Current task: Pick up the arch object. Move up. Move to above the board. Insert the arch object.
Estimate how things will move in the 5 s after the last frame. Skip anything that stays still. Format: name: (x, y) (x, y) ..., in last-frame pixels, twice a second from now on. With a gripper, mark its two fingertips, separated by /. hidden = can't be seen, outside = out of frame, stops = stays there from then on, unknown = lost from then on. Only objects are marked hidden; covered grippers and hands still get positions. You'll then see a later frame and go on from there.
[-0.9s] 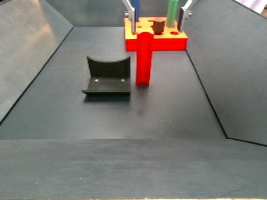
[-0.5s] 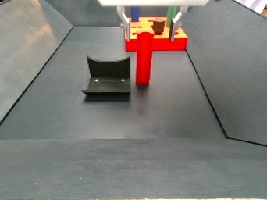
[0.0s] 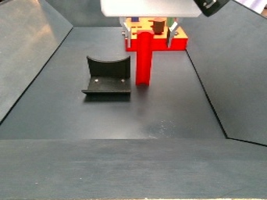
red arch peg: (144, 57) (144, 57) (145, 57) (149, 57) (152, 56) (155, 41) (157, 19) (159, 7) hidden hidden hidden
gripper: (132, 46)/(165, 46) (133, 51)/(165, 50) (139, 50)/(159, 50) (143, 51)/(157, 50) (145, 50)/(160, 50) (147, 34)/(162, 33) (148, 9)/(165, 8) outside outside outside outside

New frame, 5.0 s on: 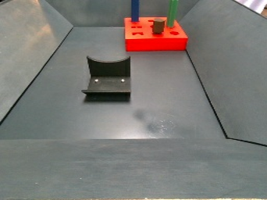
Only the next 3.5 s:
red arch peg: hidden hidden (141, 4) (140, 9) (139, 12) (139, 16) (137, 17) (138, 18)
gripper: outside outside outside outside outside (134, 2)/(145, 2) (132, 6)/(142, 6) (132, 17)/(142, 17)

